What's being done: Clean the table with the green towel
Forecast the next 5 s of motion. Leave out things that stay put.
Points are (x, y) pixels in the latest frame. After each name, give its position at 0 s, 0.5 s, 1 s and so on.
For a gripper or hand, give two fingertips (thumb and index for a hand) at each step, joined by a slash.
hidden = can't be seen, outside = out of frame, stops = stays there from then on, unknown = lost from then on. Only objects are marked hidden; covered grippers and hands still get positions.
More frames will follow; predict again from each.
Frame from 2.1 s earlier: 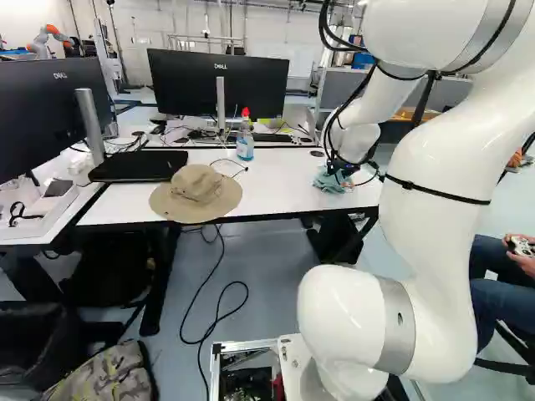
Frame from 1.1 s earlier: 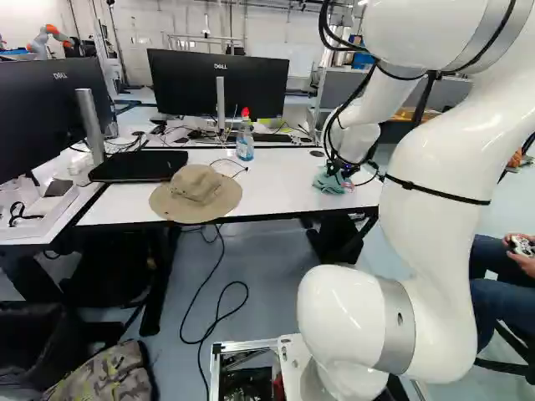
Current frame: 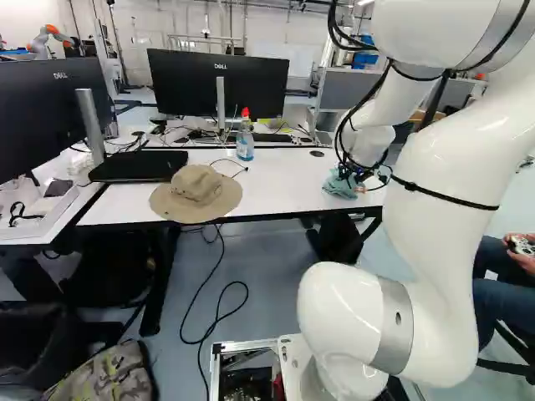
green towel: (341, 185) (340, 189) (337, 187) (336, 182) (342, 181) (346, 186) (342, 189) (335, 188) (334, 184) (334, 182) (329, 183)
robot's right gripper: (343, 184)/(348, 185) (344, 189)/(350, 191) (334, 186)/(339, 187) (334, 180)/(339, 181) (343, 179)/(348, 180) (350, 185)/(355, 186) (344, 188)/(349, 190) (333, 186)/(339, 187) (335, 181)/(340, 182) (336, 180)/(342, 181) (326, 177)/(332, 178)

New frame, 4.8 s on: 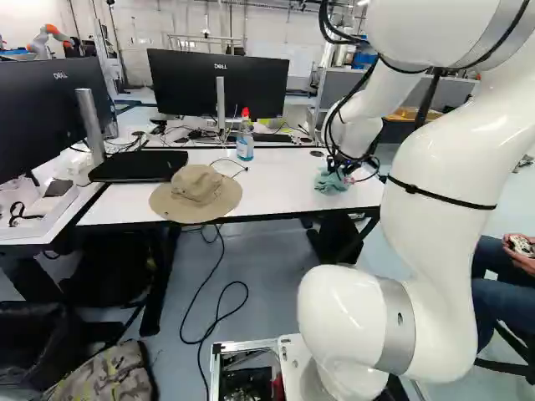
green towel: (332, 180) (325, 187) (323, 192) (325, 187) (330, 185) (334, 183) (333, 179) (332, 181) stops
human hand on the right: (527, 253)/(504, 248) (529, 255)/(509, 250) outside (533, 261)/(520, 263) (532, 259)/(515, 261) (529, 256)/(509, 258) (528, 255)/(508, 256) (527, 254)/(502, 254) stops
robot's right gripper: (331, 177)/(336, 178) (322, 182)/(328, 183) (320, 190)/(326, 190) (321, 185)/(327, 186) (333, 174)/(339, 175) (334, 177)/(340, 178) (332, 173)/(338, 174) (331, 178)/(336, 179) stops

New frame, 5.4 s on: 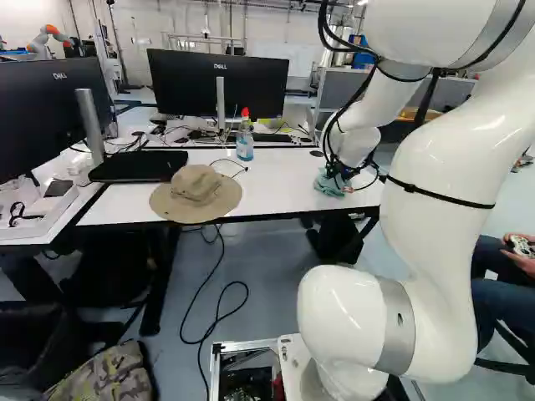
green towel: (332, 184) (336, 185) (341, 189) (339, 192) (333, 189) (341, 188) (349, 187) (344, 191) (337, 189) (335, 185) (338, 183)
robot's right gripper: (330, 182)/(336, 183) (336, 182)/(342, 183) (343, 188)/(349, 189) (338, 191)/(344, 192) (331, 186)/(337, 188) (340, 185)/(346, 186) (350, 187)/(356, 188) (345, 190)/(351, 191) (334, 188)/(340, 189) (333, 182)/(339, 183) (340, 182)/(345, 183)

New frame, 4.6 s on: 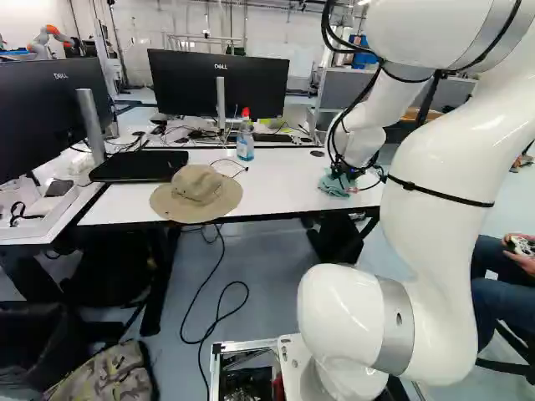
green towel: (335, 184) (338, 182) (336, 180) (329, 181) (322, 185) (321, 184) (311, 178) (300, 174) (288, 172) (275, 171) (268, 177)
human hand on the right: (527, 253)/(504, 251) (528, 253)/(505, 250) (528, 253)/(506, 249) (529, 254)/(508, 250) (531, 257)/(513, 255) (533, 258)/(518, 260) (530, 255)/(510, 254) (527, 253)/(504, 249) stops
robot's right gripper: (335, 182)/(341, 183) (340, 182)/(345, 183) (339, 176)/(345, 177) (328, 176)/(333, 177) (320, 183)/(326, 184) (320, 181)/(326, 182) (310, 175)/(316, 176) (298, 169)/(303, 170) (286, 167)/(291, 167) (273, 167)/(279, 167) (261, 167)/(267, 167)

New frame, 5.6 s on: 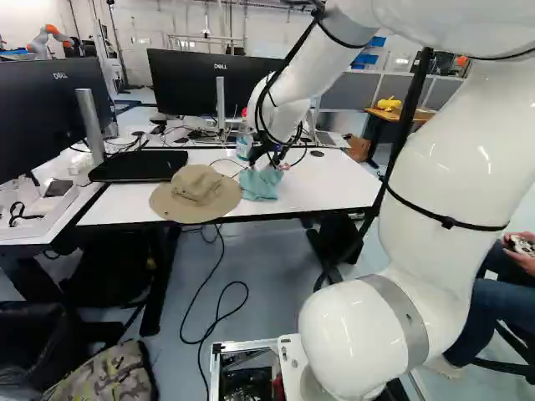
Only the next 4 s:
robot's right gripper: (254, 167)/(267, 167) (246, 165)/(278, 165) (247, 166)/(279, 165) (251, 167)/(283, 167) (256, 170)/(289, 170) (263, 174)/(297, 174) (269, 178)/(304, 178) (273, 182)/(308, 181) (274, 183)/(310, 183)

